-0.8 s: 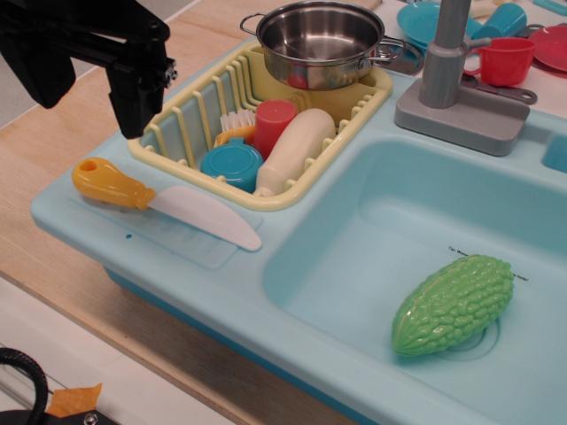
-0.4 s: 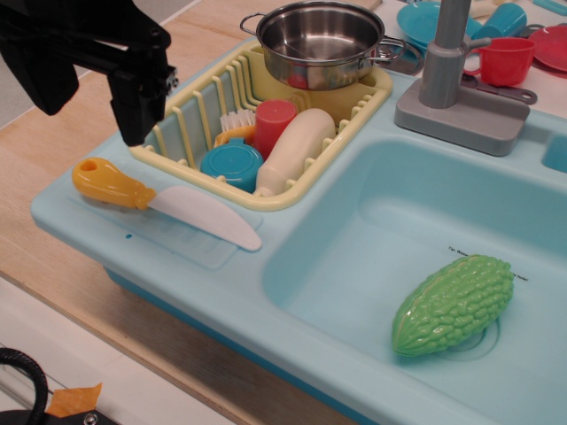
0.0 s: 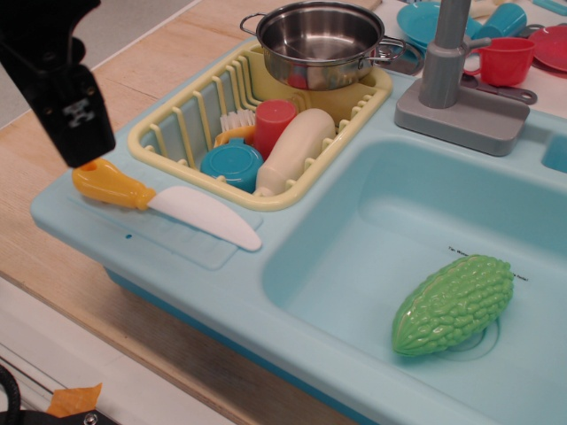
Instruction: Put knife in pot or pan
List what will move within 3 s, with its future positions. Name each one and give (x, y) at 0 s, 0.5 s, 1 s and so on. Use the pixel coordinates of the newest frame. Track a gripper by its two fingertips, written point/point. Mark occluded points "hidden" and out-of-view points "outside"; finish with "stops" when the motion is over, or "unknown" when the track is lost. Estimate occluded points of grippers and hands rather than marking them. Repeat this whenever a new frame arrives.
toy knife with yellow handle: (167, 203) (167, 203) (167, 203) (171, 199) (175, 190) (187, 110) (241, 20)
black robot gripper: (92, 159)/(73, 106) (82, 165)/(101, 115) (82, 193)/(115, 138) (100, 204)/(122, 155) (110, 209)/(125, 168) (119, 115)/(137, 80) (175, 28)/(191, 0)

